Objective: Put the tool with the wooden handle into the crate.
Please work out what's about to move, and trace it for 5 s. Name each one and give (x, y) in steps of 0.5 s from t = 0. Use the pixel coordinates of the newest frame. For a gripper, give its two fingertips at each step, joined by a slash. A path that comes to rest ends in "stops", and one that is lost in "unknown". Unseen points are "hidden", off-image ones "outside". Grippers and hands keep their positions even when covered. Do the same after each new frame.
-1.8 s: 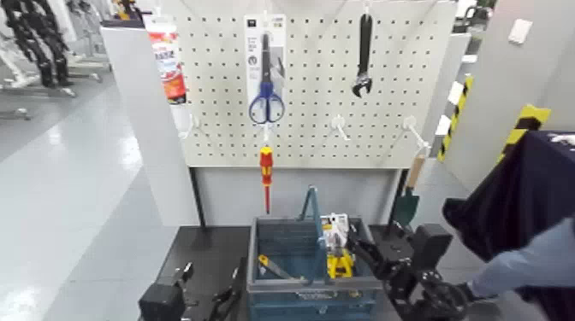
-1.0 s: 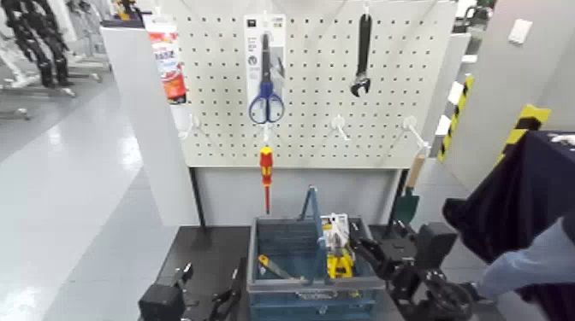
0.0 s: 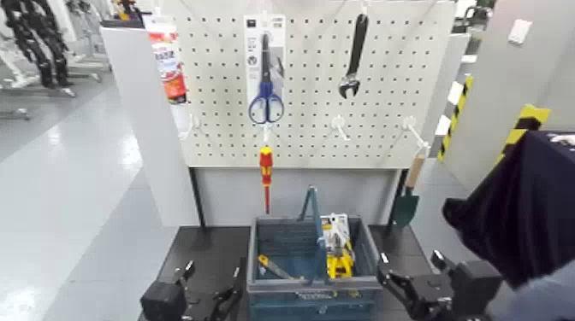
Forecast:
robot's right gripper: (381, 262)/(434, 257) (381, 288)/(436, 284) (392, 290)/(445, 283) (417, 275)/(465, 263) (426, 247)/(471, 232) (429, 230)/(469, 212) (429, 218)/(465, 199) (419, 209)/(452, 190) (411, 199)/(443, 179) (405, 188)/(427, 173) (410, 179)/(415, 176)

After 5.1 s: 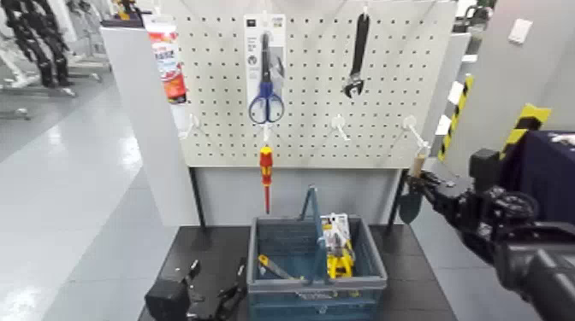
green trowel with wooden handle: (413, 190) (413, 190) (412, 189) (410, 188) (404, 197) (381, 215) (356, 230) (337, 242) (333, 247) stops
robot's right gripper: (411, 179)/(415, 176) (412, 179)/(416, 177) (411, 177)/(415, 174) (408, 177)/(413, 174) (405, 184)/(410, 182) (386, 201)/(390, 200) (355, 221)/(359, 220) (332, 231)/(345, 228) (340, 225)/(373, 216) (360, 220)/(405, 210) (373, 248)/(423, 240)

